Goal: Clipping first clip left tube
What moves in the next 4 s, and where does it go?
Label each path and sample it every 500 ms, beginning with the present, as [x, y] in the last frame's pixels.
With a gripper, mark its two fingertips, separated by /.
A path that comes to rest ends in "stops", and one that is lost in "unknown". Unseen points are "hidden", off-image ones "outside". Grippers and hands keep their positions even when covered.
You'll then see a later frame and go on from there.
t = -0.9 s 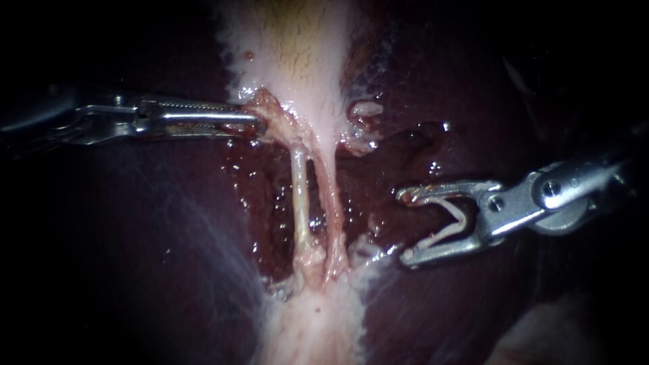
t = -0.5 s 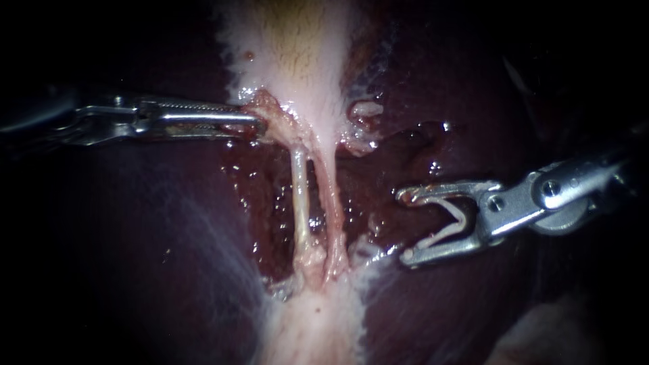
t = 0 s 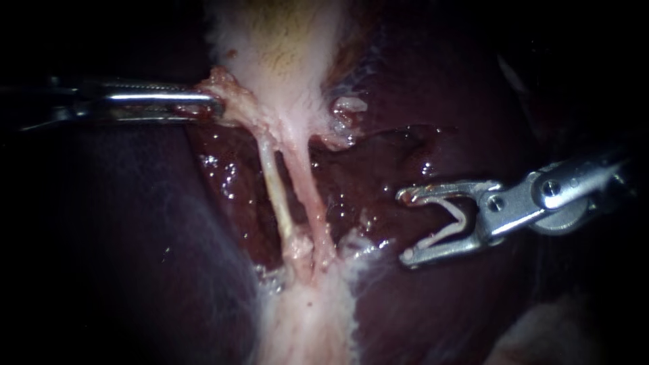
white surgical clip: [439, 223] [397, 230] [361, 233] [330, 234] [298, 234] [277, 271] [260, 300] [260, 290] [256, 274]
pale yellowish tube: [276, 190] [274, 190] [272, 192] [272, 193] [271, 195] [263, 212] [258, 226] [261, 223] [264, 215]
left gripper: [222, 101]/[219, 115] [220, 106]/[217, 120] [220, 109]/[217, 123] [221, 111]/[218, 125] stops
right gripper: [398, 196]/[402, 260] [358, 202]/[358, 268] [329, 206]/[323, 270] [307, 207]/[294, 270] [286, 208]/[265, 270] [250, 247]/[247, 308] [223, 279]/[233, 336] [225, 277]/[230, 316] [222, 273]/[223, 287]

